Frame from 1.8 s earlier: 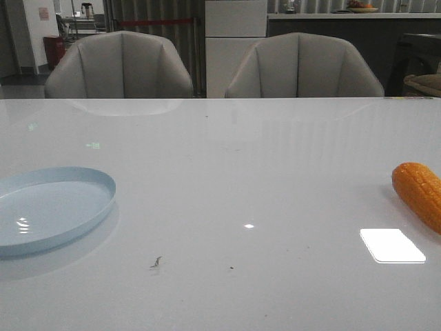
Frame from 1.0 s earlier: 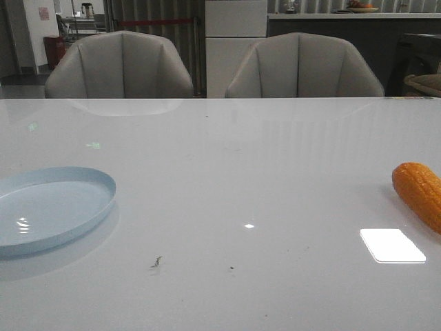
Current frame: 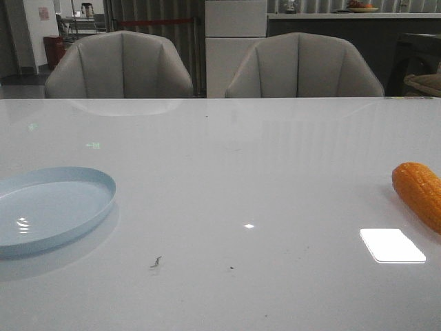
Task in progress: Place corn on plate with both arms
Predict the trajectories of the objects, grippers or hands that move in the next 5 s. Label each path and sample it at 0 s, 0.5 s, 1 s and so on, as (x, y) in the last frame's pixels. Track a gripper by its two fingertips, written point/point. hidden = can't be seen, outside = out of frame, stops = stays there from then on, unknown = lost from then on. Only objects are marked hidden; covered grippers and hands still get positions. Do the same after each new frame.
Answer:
light blue plate: (37, 210) (37, 210) (37, 210) (37, 210) (37, 210) (48, 166) (75, 97) (164, 87) (225, 166) (231, 207) (232, 209)
robot's left gripper: outside outside outside outside outside outside (2, 84)/(11, 82) (115, 77)/(122, 74) (163, 160)/(174, 158) (167, 141)/(185, 139) outside

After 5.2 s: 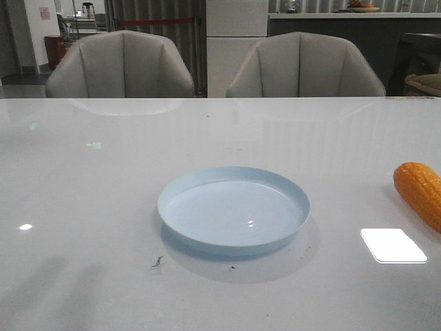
orange corn cob: (433, 198) (433, 198) (433, 198) (433, 198) (433, 198) (427, 183) (345, 93) (233, 141) (230, 199) stops
robot's right gripper: outside outside outside outside (419, 192)/outside (416, 204)/outside (317, 98)/(346, 96) (207, 157)/(235, 149) (208, 202)/(240, 190) (197, 124)/(228, 115) outside

